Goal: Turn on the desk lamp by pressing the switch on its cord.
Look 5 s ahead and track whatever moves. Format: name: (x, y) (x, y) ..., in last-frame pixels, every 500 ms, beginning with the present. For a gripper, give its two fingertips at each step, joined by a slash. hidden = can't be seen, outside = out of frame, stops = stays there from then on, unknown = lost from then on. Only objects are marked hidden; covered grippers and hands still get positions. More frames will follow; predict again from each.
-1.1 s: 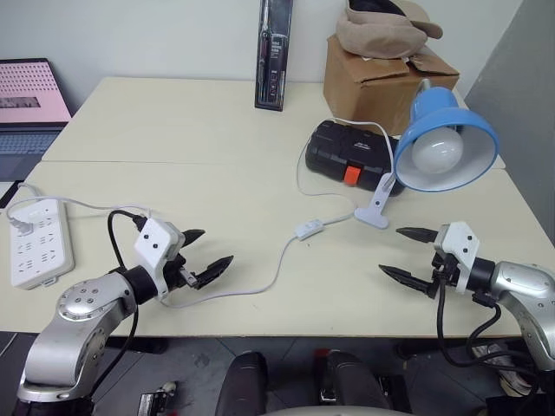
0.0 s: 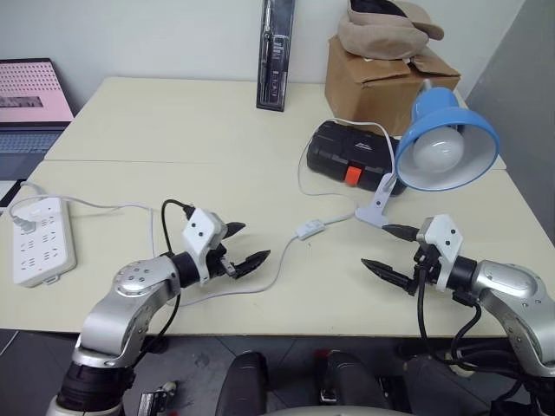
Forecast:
white inline cord switch: (310, 229) (310, 229) (310, 229) (314, 224) (317, 220) (316, 217) (315, 214) (314, 213) (314, 213) (312, 214) (308, 216)
left gripper: (246, 225)/(271, 250) (274, 225)/(293, 246) (298, 225)/(311, 242) (303, 223)/(313, 236) (305, 220)/(315, 230) (303, 217)/(314, 228) (302, 214)/(314, 225) (302, 213)/(314, 224) (301, 214)/(313, 225) (299, 215)/(311, 226) (296, 215)/(307, 227)
right gripper: (381, 227)/(361, 259) (384, 232)/(360, 260) (383, 235)/(356, 260) (369, 241)/(343, 256) (351, 240)/(328, 246) (333, 226)/(319, 223) (318, 214)/(311, 205) (315, 213)/(310, 206) (312, 215)/(308, 209) (324, 221)/(313, 219) (345, 229)/(323, 233)

